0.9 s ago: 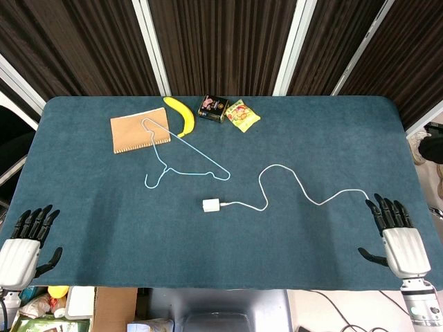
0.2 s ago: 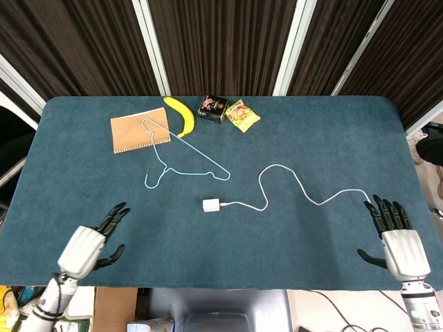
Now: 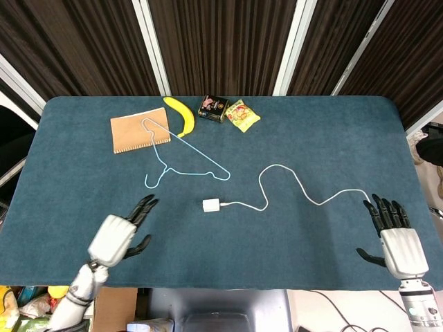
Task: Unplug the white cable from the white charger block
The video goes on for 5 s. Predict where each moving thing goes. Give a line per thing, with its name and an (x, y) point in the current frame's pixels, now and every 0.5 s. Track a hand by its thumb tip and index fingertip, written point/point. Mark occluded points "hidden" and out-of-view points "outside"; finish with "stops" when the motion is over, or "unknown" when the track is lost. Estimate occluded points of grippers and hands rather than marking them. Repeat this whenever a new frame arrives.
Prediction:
white charger block: (211, 205) (211, 205) (211, 205) (211, 205) (211, 205) (213, 208) (217, 220) (202, 217) (194, 212) (193, 211) (191, 210)
left robot hand: (150, 235)/(158, 200) (192, 220)/(202, 187) (205, 219)/(215, 189) (209, 216)/(216, 193) (211, 214)/(215, 195) (212, 216)/(214, 200) (216, 227)/(219, 212) (202, 224)/(204, 208) (194, 219)/(196, 203) (193, 218)/(194, 202) (192, 217)/(193, 201)
right robot hand: (356, 249)/(364, 201) (360, 245)/(368, 197) (360, 244)/(368, 197) (363, 244)/(372, 196) (363, 245)/(372, 197) (357, 245)/(365, 197) (331, 240)/(335, 192) (269, 220)/(270, 196) (228, 212)/(229, 198) (211, 211)/(211, 198) (205, 210)/(204, 201)

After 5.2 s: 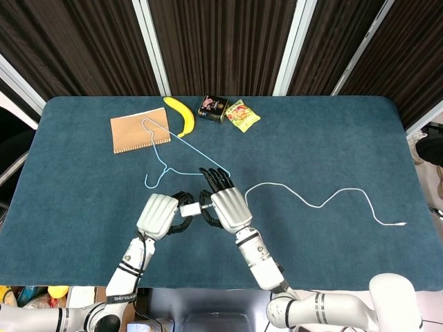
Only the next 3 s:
white charger block: (190, 210) (189, 208) (189, 205) (172, 196) (174, 202) (176, 194) (176, 192)
white cable: (301, 198) (301, 198) (305, 200) (314, 205) (311, 205) (306, 203) (305, 203)
left robot hand: (191, 216)/(192, 201) (190, 215)/(192, 199) (189, 212)/(191, 196) (172, 202)/(173, 187) (173, 208)/(177, 193) (166, 207)/(172, 177) (108, 229)/(107, 192)
right robot hand: (203, 210)/(201, 203) (203, 206)/(202, 201) (215, 198)/(215, 192) (255, 191)/(257, 185) (266, 195)/(265, 188) (277, 207)/(276, 172) (342, 242)/(352, 194)

